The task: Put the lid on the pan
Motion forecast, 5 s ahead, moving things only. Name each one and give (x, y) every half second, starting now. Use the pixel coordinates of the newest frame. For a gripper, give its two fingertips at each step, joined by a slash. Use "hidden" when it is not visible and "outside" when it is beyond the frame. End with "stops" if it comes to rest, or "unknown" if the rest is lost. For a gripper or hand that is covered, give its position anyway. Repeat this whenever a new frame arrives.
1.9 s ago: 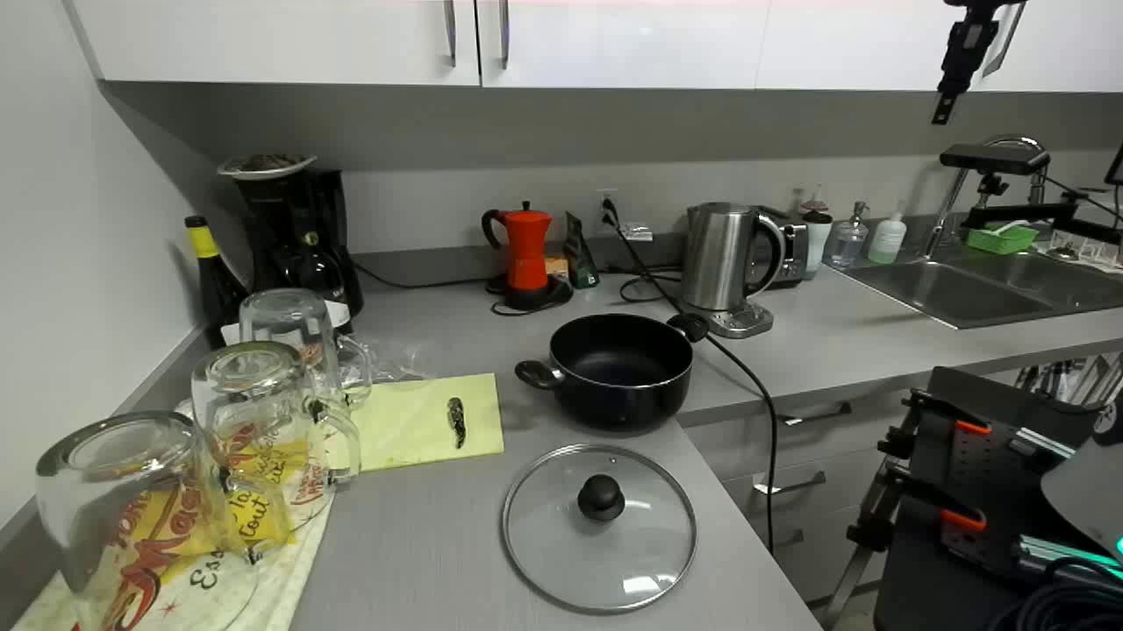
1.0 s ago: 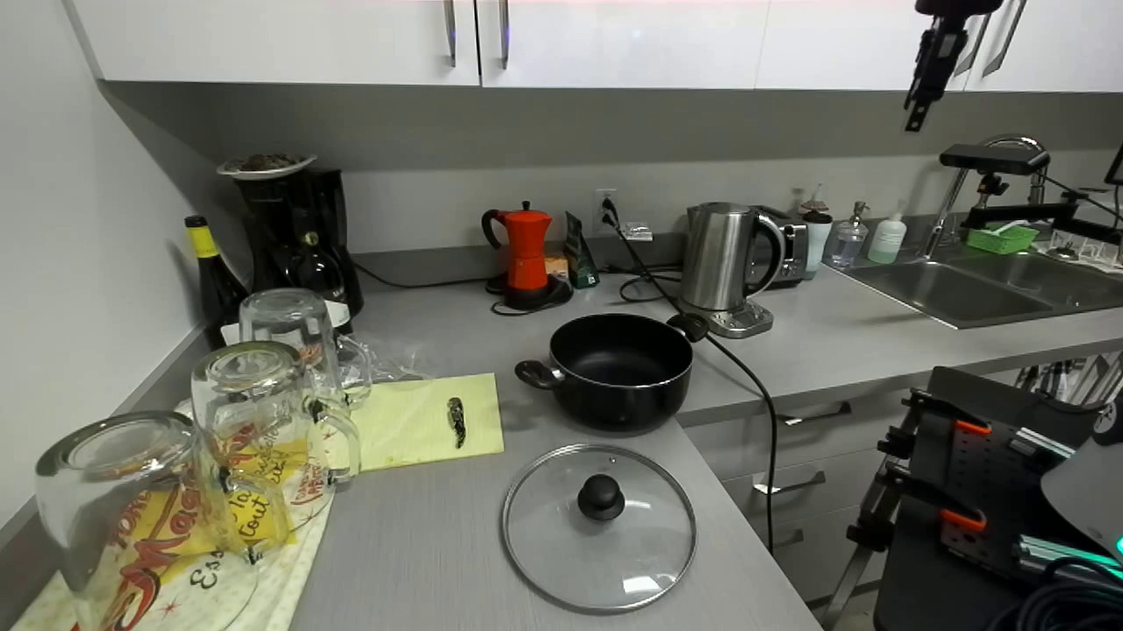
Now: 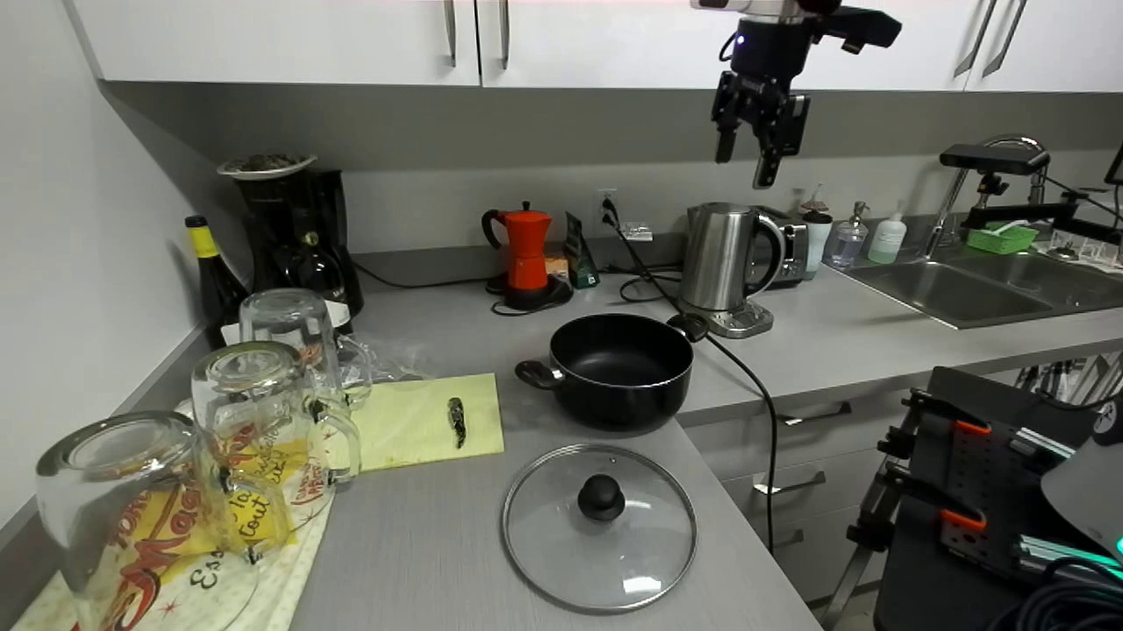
glass lid with black knob: (598, 526) (598, 526) (598, 526) (598, 526) (598, 526) (598, 526) (598, 526) (598, 526) (591, 522) (587, 521) (574, 503)
gripper: (720, 161)/(756, 188) (651, 221)/(704, 243) (629, 291)/(687, 305) (605, 356)/(669, 370) (582, 433)/(650, 450) (570, 473)/(637, 490) (564, 477)/(627, 494) (563, 477)/(624, 494) (574, 487)/(610, 497) (573, 486)/(606, 496) (560, 466)/(594, 479)

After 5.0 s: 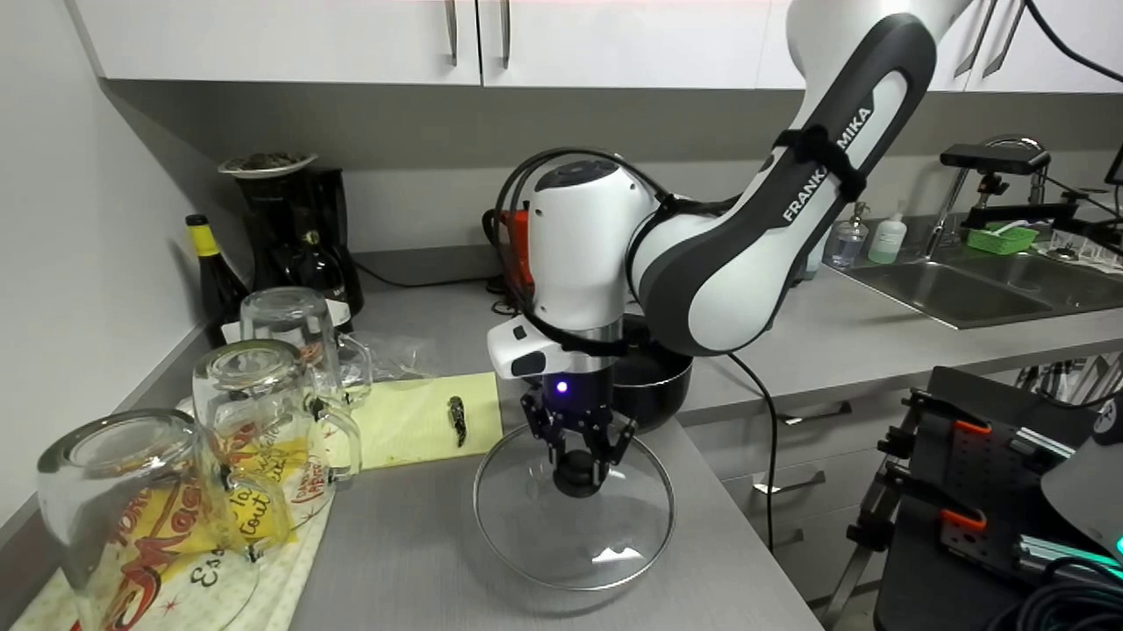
glass lid with black knob: (574, 503) (574, 434) (576, 365) (588, 308) (600, 287) (615, 294) (616, 314) (613, 325) (612, 330) stops
gripper: (560, 466)/(594, 479) (555, 411)/(590, 426) (565, 330)/(594, 345) (580, 275)/(603, 289) (595, 256)/(613, 268) (608, 265)/(624, 276) (610, 288)/(625, 298) (605, 300)/(619, 310) (606, 307)/(619, 317) stops

